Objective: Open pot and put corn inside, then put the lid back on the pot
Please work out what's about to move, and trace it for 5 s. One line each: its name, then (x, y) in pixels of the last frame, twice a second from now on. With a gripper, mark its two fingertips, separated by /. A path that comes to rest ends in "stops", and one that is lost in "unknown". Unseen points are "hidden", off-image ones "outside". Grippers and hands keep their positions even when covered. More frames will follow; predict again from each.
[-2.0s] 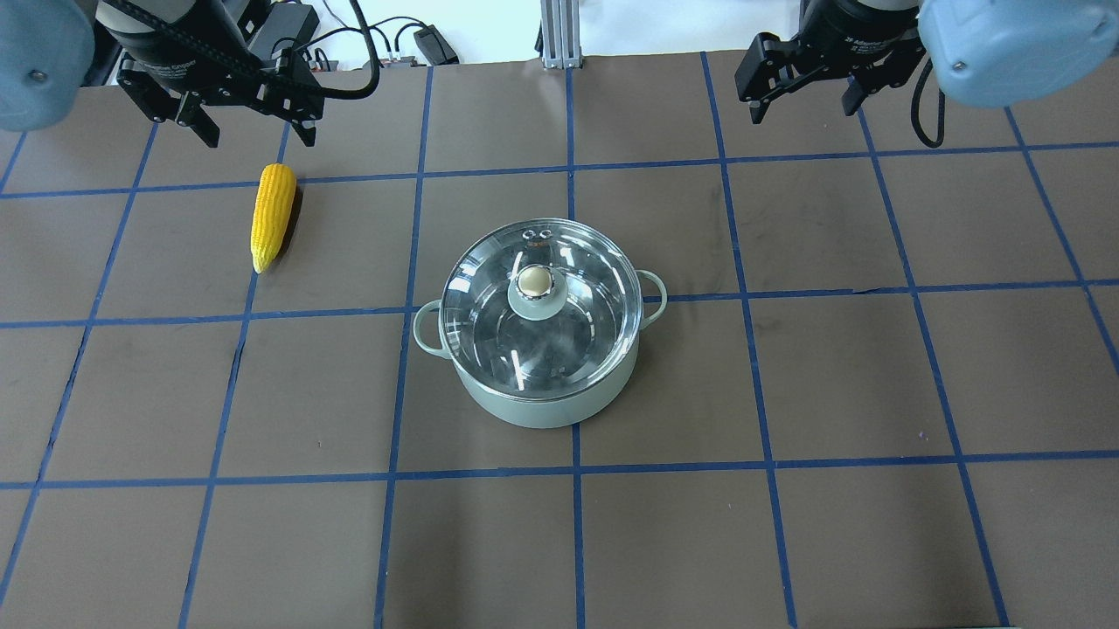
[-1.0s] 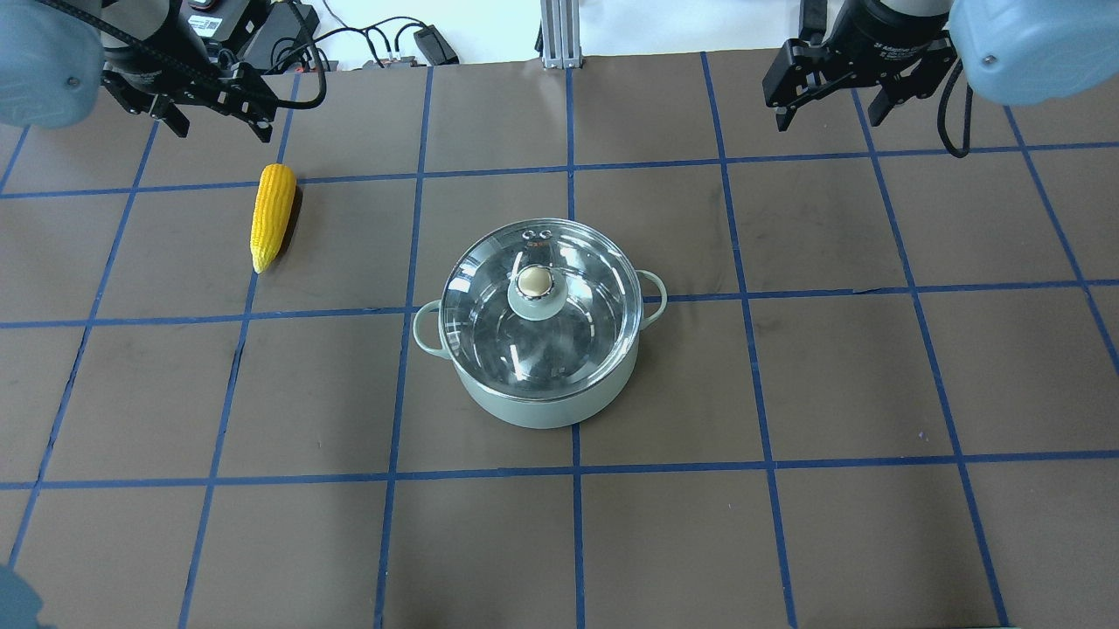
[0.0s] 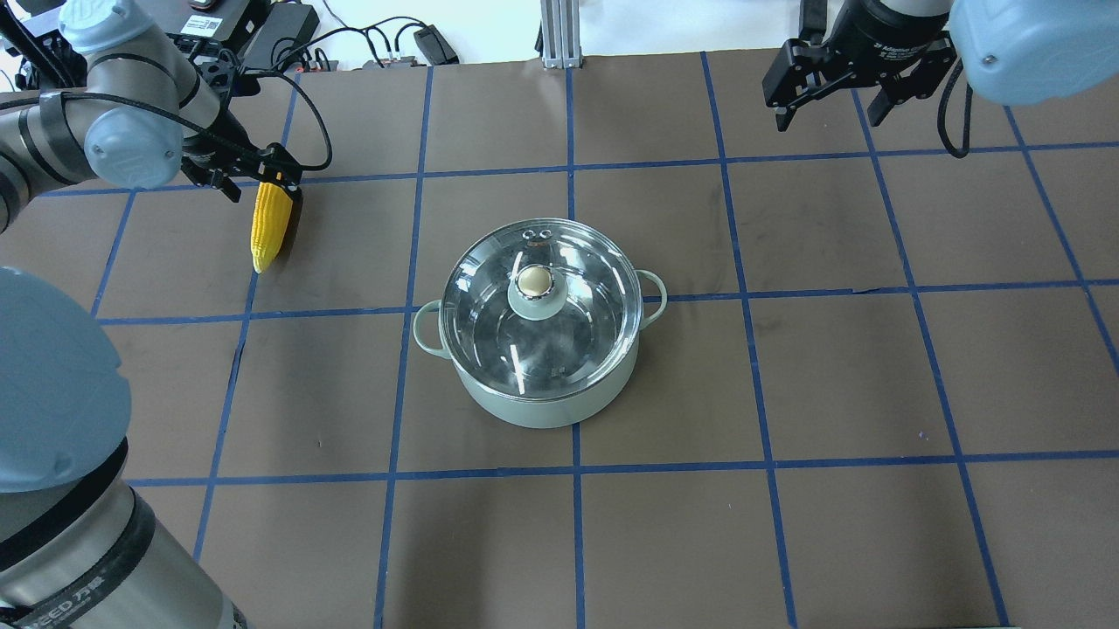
yellow corn cob: (273, 217) (273, 217) (273, 217) (275, 216) (262, 200) (247, 183) (235, 154) (281, 144) (291, 147) (300, 150) (303, 155)
robot's left gripper: (243, 198)/(298, 197) (252, 210)/(305, 210) (252, 215)/(303, 216) (263, 218)/(301, 219) (266, 213)/(290, 214) (236, 187)/(262, 185) (227, 151)/(252, 145) (275, 144)/(301, 135) (292, 148)/(318, 140) stops

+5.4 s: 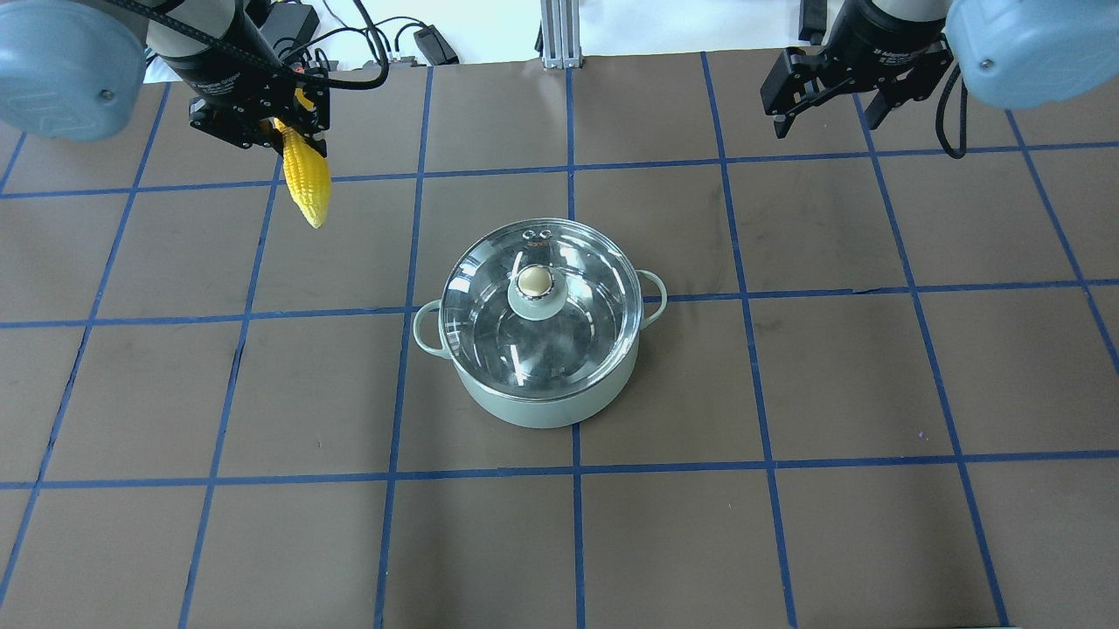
robot's right gripper: (782, 131)/(867, 123) (782, 132)/(867, 124) (782, 132)/(866, 124) (781, 130)/(866, 123) (783, 126)/(869, 119) (786, 126)/(872, 118) (787, 125)/(873, 117) (783, 124)/(871, 119) (734, 139)/(821, 140) (599, 207)/(680, 208) (512, 265)/(589, 264)

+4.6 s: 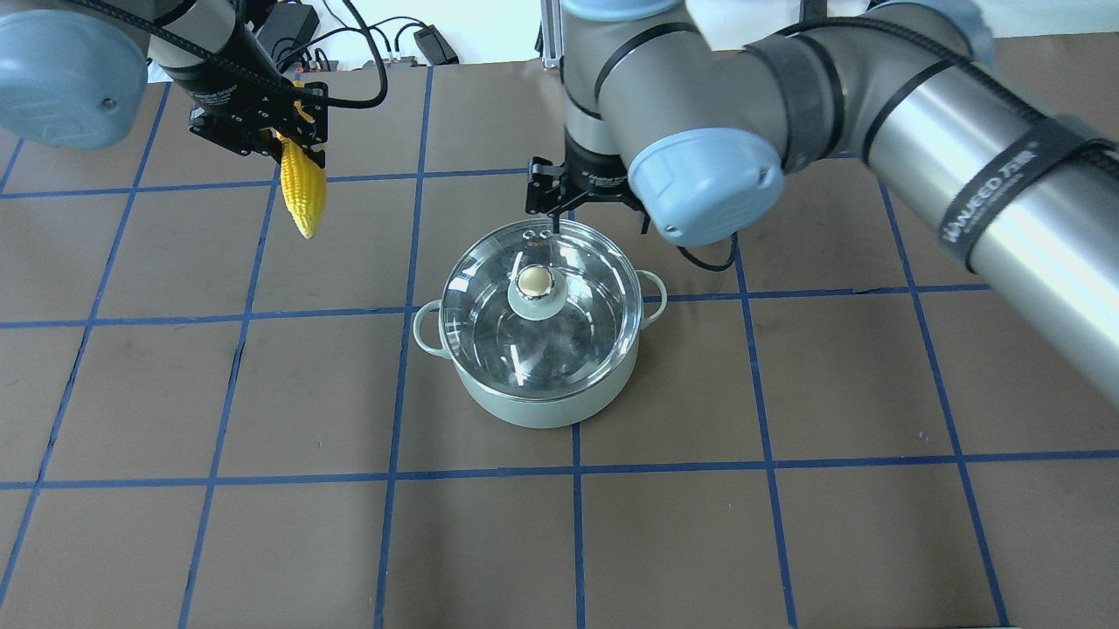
yellow corn cob: (302, 169) (304, 171) (304, 173) (305, 173) (308, 174) (326, 184) (382, 216) (465, 263) (526, 304) (545, 325) (544, 325)
glass pot lid with knob: (540, 308) (540, 308) (540, 308) (540, 307) (556, 295) (646, 247) (784, 200) (875, 191) (925, 189) stops
robot's left gripper: (296, 167)/(322, 162) (297, 172)/(323, 167) (297, 173)/(323, 169) (298, 173)/(323, 169) (301, 174)/(327, 169) (310, 180)/(336, 175) (375, 219)/(400, 212) (457, 256)/(483, 251) (523, 294)/(548, 292) (535, 315)/(561, 313) (507, 314)/(577, 310)
robot's right gripper: (562, 227)/(642, 228) (503, 275)/(579, 274) (503, 288)/(574, 286) (514, 290)/(563, 288) (521, 282)/(561, 281) (614, 222)/(658, 218) (803, 162)/(848, 154) (901, 158)/(947, 148) (910, 163)/(957, 153) stops

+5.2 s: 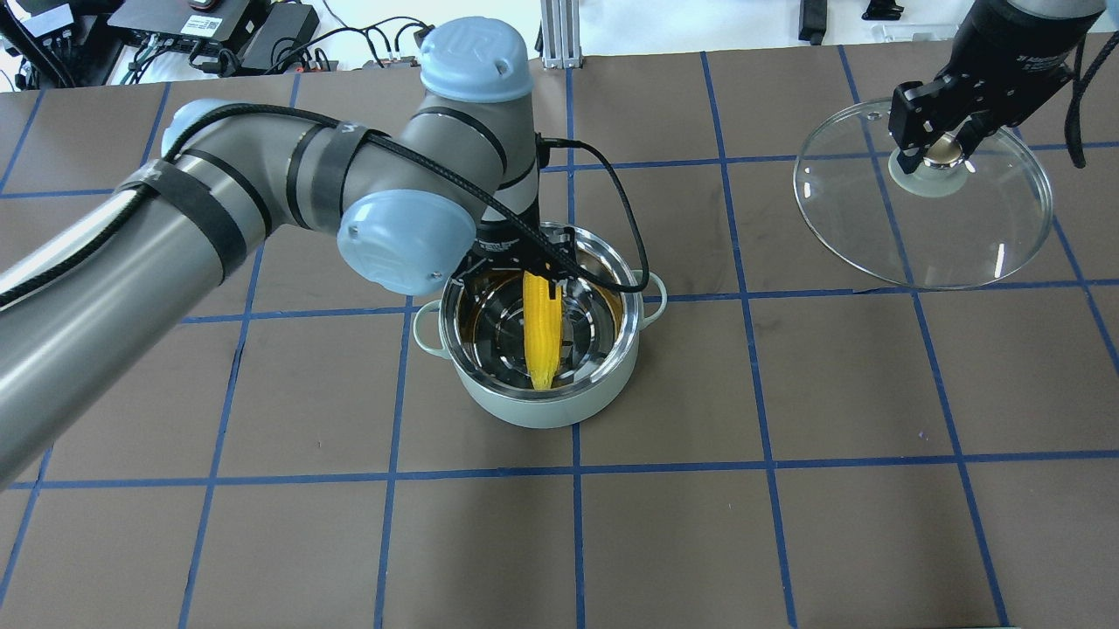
glass pot lid with knob: (923, 194) (884, 199) (844, 204) (799, 210) (677, 234) (600, 267) (540, 298) (540, 301) stops
robot's left gripper: (478, 294)/(552, 294) (391, 214)/(469, 216) (353, 191)/(431, 197) (340, 182)/(420, 186) (239, 162)/(320, 161) (187, 154)/(264, 159) stops
robot's right gripper: (908, 166)/(955, 157) (908, 167)/(954, 158) (896, 167)/(944, 160) (783, 180)/(830, 178) (654, 204)/(698, 206) (554, 242)/(596, 247) (517, 271)/(557, 277) (518, 282)/(557, 288) (520, 288)/(559, 294) (521, 286)/(560, 293) (507, 279)/(574, 291)

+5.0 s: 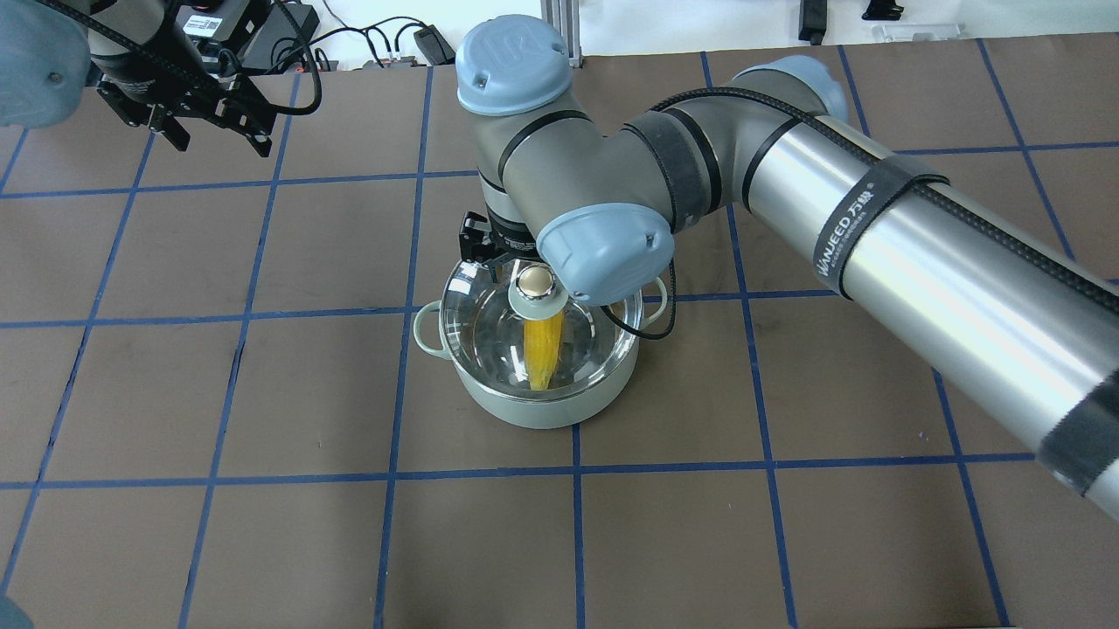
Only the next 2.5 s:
robot's right gripper: (507, 279)/(574, 291) (504, 271)/(578, 283) (588, 189)/(668, 191) (758, 134)/(851, 127) (771, 141)/(866, 134) (768, 148)/(863, 141)

